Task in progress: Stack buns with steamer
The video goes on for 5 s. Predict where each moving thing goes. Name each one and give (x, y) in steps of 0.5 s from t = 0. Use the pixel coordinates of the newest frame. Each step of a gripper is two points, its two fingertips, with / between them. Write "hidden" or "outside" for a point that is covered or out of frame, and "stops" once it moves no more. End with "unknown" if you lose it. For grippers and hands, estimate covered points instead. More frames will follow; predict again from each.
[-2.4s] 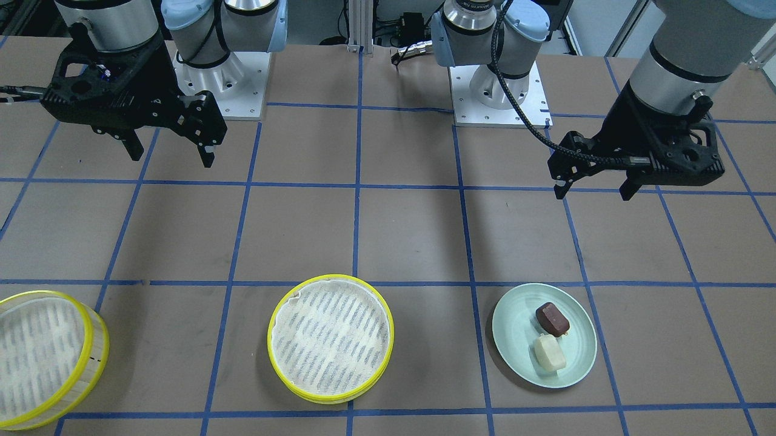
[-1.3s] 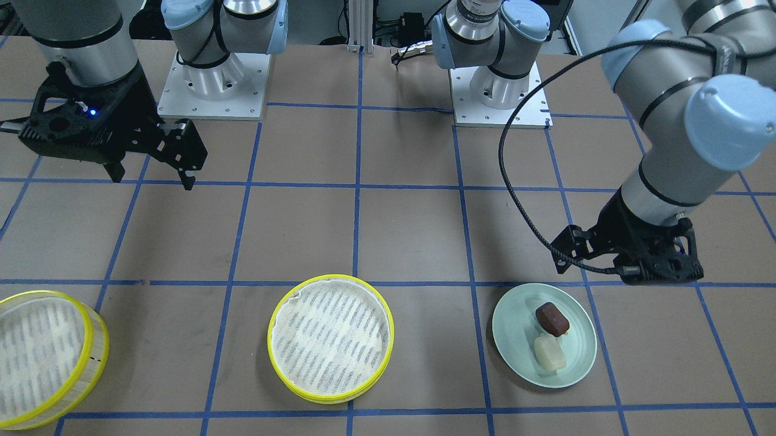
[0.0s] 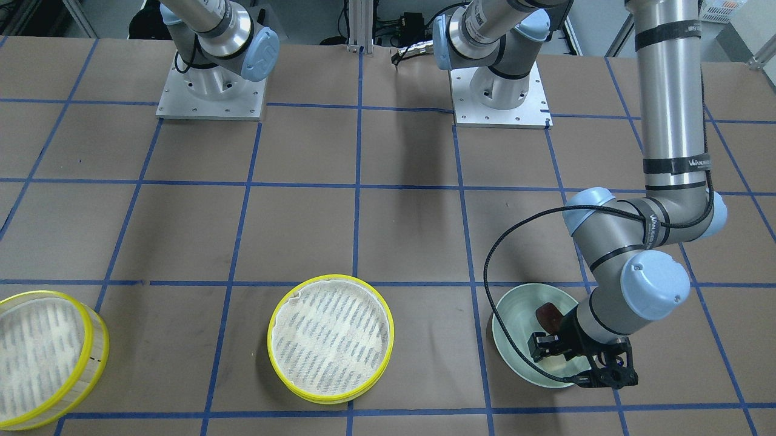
white bun: (550, 354) (560, 362) (479, 362) (412, 351) (356, 337) (353, 342) (352, 345) (352, 345) hidden hidden hidden
yellow-rimmed steamer tray: (38, 358) (38, 358) (38, 358) (38, 358) (38, 358) (36, 344) (51, 339) (97, 349) (176, 347) (274, 337) (313, 334)
robot's left gripper: (568, 355)/(532, 357) (556, 363)/(549, 364) (490, 365)/(485, 367) (390, 351)/(386, 352) (360, 337)/(356, 338) (376, 327)/(341, 334) (392, 322)/(347, 334) (493, 324)/(447, 338) (600, 319)/(555, 332) (586, 317)/(550, 336) (573, 315)/(541, 337)
robot's right gripper: outside outside outside outside outside outside outside (12, 351)/(6, 351) (111, 349)/(105, 349) (221, 327)/(216, 326) (261, 322)/(256, 321)

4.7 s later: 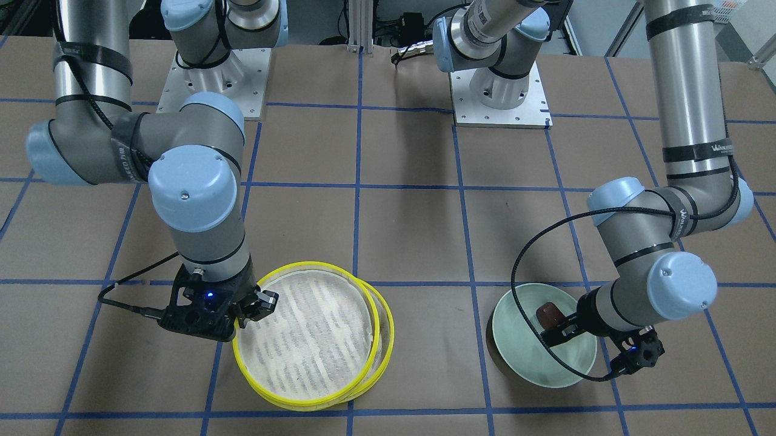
brown bun: (553, 319) (550, 320) (548, 321) (558, 328) (570, 338) (509, 331) (449, 325) (414, 328) (378, 330) (357, 335) (350, 342)
yellow-rimmed steamer tray: (307, 334) (316, 333) (325, 332) stops
robot's left gripper: (581, 317)/(546, 337) (570, 312)/(538, 335) (560, 316)/(537, 334) (556, 339)/(550, 344) (575, 346)/(570, 350) (547, 340)/(543, 343) (451, 332)/(446, 336) (379, 315)/(374, 319) (368, 318)/(355, 326) (387, 308)/(348, 332) (479, 311)/(435, 327)
robot's right gripper: (242, 323)/(237, 322) (265, 321)/(260, 320) (269, 318)/(264, 317) (271, 315)/(267, 314) (272, 312)/(267, 311) (281, 313)/(257, 307) (285, 289)/(232, 277) (251, 198)/(191, 190) (200, 167)/(134, 163) (199, 159)/(133, 156) (204, 155)/(137, 154)

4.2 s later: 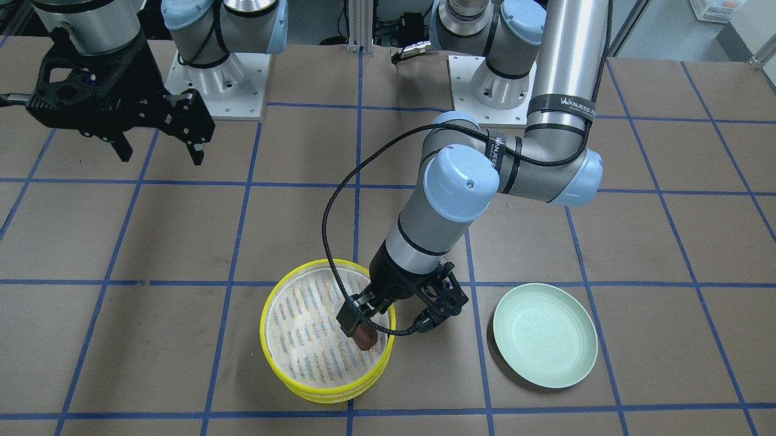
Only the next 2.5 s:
brown bun: (361, 332) (354, 338) (346, 345) (338, 352) stops
robot's left gripper: (375, 313)/(348, 331) (425, 311)/(383, 331) (529, 305)/(481, 312) (611, 237)/(554, 241) (604, 198)/(548, 201) (601, 199)/(543, 196)
robot's right gripper: (198, 161)/(133, 158) (201, 156)/(135, 154) (205, 154)/(138, 154) (210, 151)/(144, 153) (211, 143)/(143, 145) (211, 144)/(144, 145)

